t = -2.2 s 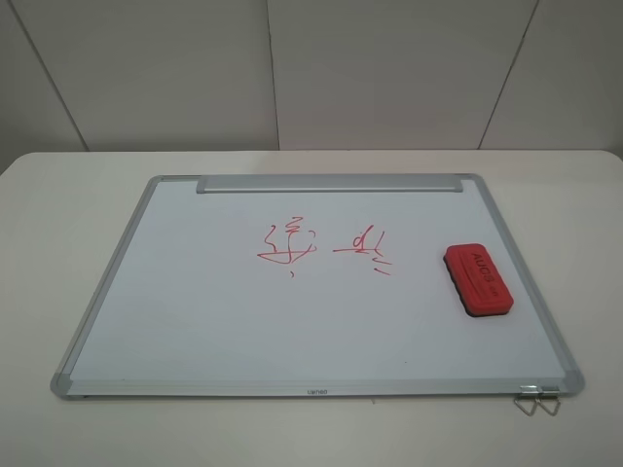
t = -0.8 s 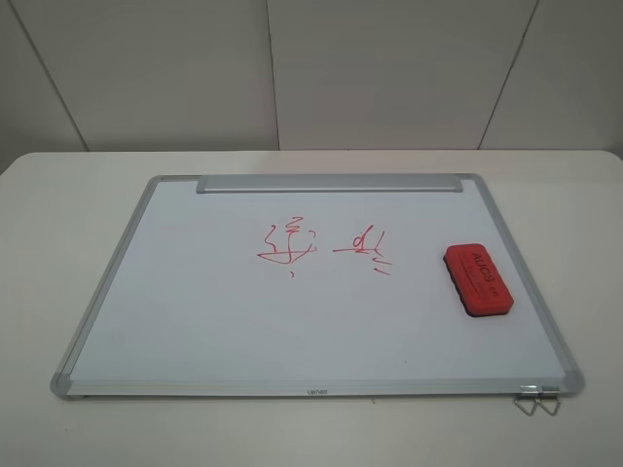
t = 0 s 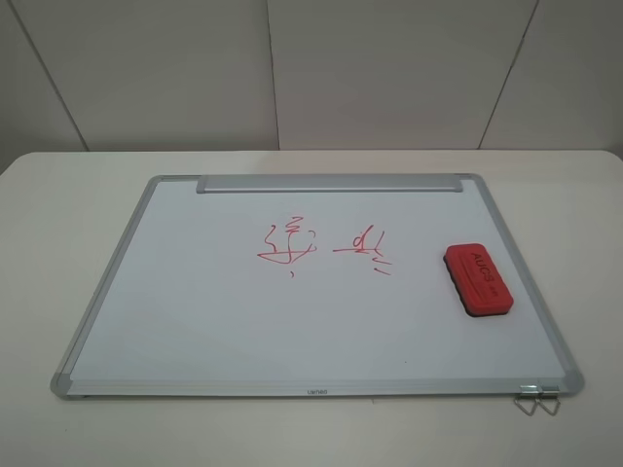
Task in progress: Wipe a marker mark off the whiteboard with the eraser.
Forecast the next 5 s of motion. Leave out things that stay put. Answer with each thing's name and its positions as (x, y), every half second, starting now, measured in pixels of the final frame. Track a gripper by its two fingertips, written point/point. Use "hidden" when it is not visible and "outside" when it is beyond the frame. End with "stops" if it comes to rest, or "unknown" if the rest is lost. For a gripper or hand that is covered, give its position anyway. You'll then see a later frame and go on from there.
black robot gripper: outside outside outside (517, 242)/(601, 243) (482, 233)/(559, 222) (476, 232)/(554, 219) (476, 234)/(554, 221) (466, 251)/(540, 241) (456, 265)/(526, 255) (446, 278)/(513, 269) (450, 282)/(503, 274)

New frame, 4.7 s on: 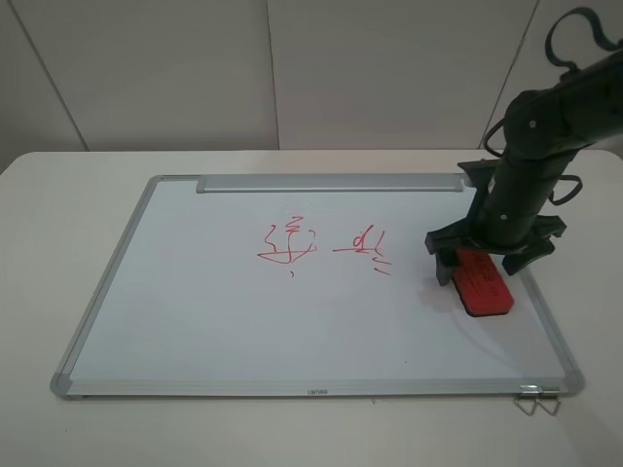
red whiteboard eraser: (478, 280) (477, 281) (466, 240) (359, 212) (323, 226) (290, 242) (267, 252) (304, 226) (309, 226) (273, 249) (254, 265)
black robot gripper: (442, 283)/(508, 273) (455, 281)/(500, 274) (444, 241)/(489, 233) (337, 217)/(379, 202) (302, 232)/(341, 214) (270, 248)/(307, 229) (248, 258)/(282, 238) (287, 232)/(321, 216) (291, 232)/(325, 214) (254, 256)/(289, 235) (235, 272)/(270, 250)

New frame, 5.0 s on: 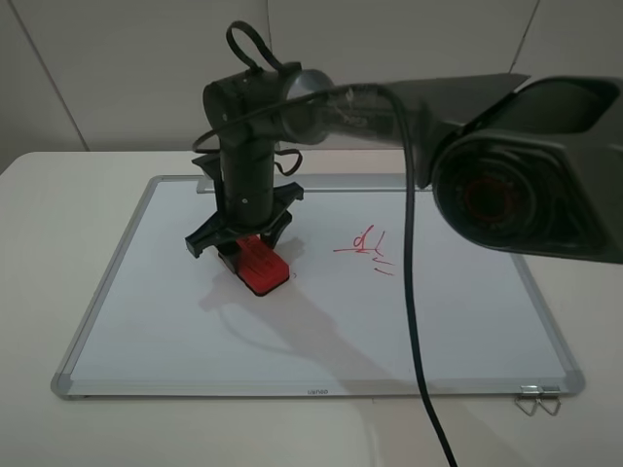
red whiteboard eraser: (254, 265) (301, 284) (308, 284) (304, 260) (325, 249) (406, 268) (496, 293) (499, 301) (497, 312) (496, 318) (496, 318)
black robot gripper: (235, 272)/(270, 250) (283, 292)/(317, 269) (291, 291)/(325, 267) (287, 268)/(320, 245) (306, 257)/(342, 235) (383, 272)/(426, 255) (470, 294)/(522, 288) (474, 300)/(527, 295) (468, 308)/(532, 303) (491, 290)/(570, 289) (522, 264)/(611, 268)

